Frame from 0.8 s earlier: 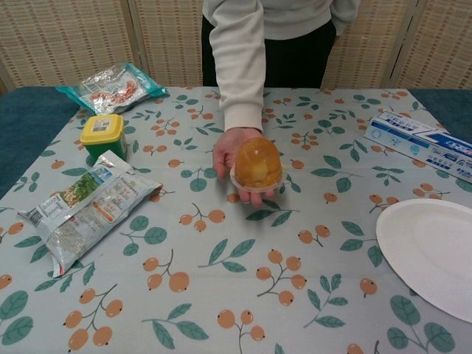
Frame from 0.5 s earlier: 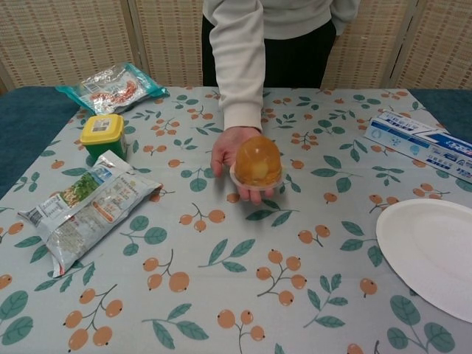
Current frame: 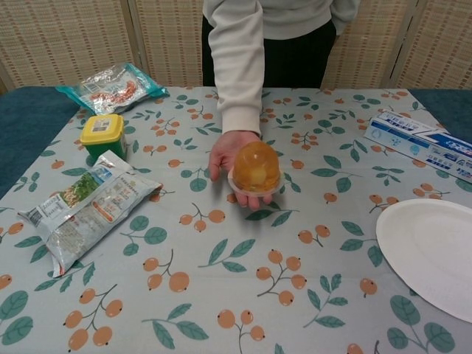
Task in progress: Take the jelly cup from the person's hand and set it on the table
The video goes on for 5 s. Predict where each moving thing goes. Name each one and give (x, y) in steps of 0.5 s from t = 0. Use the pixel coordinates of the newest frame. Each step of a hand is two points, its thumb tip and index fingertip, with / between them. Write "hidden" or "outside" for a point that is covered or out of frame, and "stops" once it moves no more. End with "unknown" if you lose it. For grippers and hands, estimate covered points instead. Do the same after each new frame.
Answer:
orange jelly cup: (256, 170) (254, 172) (256, 173) (257, 173) (255, 171) (256, 163) (279, 141) (337, 135) (353, 157) (353, 165) (353, 165)
human hand on the left: (214, 178)/(243, 205) (210, 180)/(241, 208) (212, 181)/(244, 209) (212, 182)/(246, 209) (208, 182)/(244, 207) (202, 181)/(243, 206) (200, 181)/(245, 207) (199, 182)/(245, 206) stops
right robot hand: outside outside (326, 175)/(259, 98) (302, 180)/(239, 115) (268, 187)/(223, 144) (257, 181)/(231, 155) (276, 155)/(256, 131) (332, 148)/(313, 126) (352, 167)/(325, 135) (395, 146)/(363, 109) outside

